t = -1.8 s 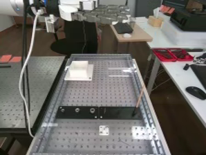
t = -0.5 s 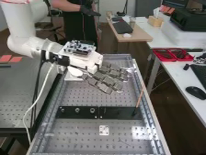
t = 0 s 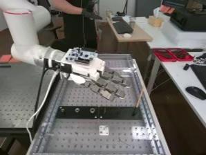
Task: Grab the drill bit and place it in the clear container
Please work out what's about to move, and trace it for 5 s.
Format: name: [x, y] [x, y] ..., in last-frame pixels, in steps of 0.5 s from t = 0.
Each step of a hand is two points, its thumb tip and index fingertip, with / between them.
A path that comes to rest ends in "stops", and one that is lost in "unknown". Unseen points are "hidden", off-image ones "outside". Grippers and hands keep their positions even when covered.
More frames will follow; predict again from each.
five-fingered robot hand: [114, 78]/[128, 83] [117, 84]/[129, 90] [121, 90]/[128, 97] [123, 96]/[128, 103] [125, 100]/[128, 106] [125, 101]/[128, 106] [125, 102]/[128, 106] [125, 103]/[128, 106] [124, 103]/[127, 106] [123, 104]/[125, 106] [122, 104]/[123, 107]
human hand, black glove on the left: [96, 14]/[102, 18] [98, 17]/[104, 21] [100, 20]/[104, 24] [101, 22]/[104, 27] [102, 24]/[105, 28] [103, 25]/[106, 29] [103, 25]/[107, 29] stops

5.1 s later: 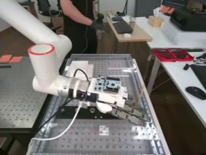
thin metal drill bit: hidden hidden hidden hidden [119, 67] [117, 62] [114, 58] [115, 61] [115, 67] [116, 71] [117, 73]
five-fingered robot hand: [121, 104]/[123, 107] [121, 104]/[122, 107] [122, 95]/[123, 98] [120, 74]/[122, 76] [118, 60]/[120, 62] [116, 57]/[118, 58] [113, 53]/[115, 55] [114, 55]/[118, 57] [114, 59]/[121, 62] [115, 57]/[124, 59] [115, 45]/[127, 46]
human hand, black glove on the left: [104, 27]/[107, 30] [104, 27]/[107, 30] [104, 21]/[108, 24] [103, 13]/[107, 15] [103, 8]/[107, 10] [104, 11]/[107, 12] [104, 13]/[108, 14] [104, 14]/[108, 16] [104, 14]/[109, 17] [103, 12]/[108, 15] [99, 6]/[105, 8]

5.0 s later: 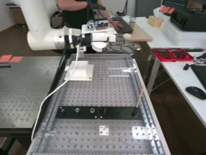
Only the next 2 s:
five-fingered robot hand: [115, 45]/[127, 46] [109, 47]/[123, 49] [108, 43]/[122, 45] [106, 41]/[122, 42] [106, 40]/[121, 42]
human hand, black glove on the left: [99, 6]/[105, 8] [97, 5]/[104, 8] [96, 4]/[103, 6] stops

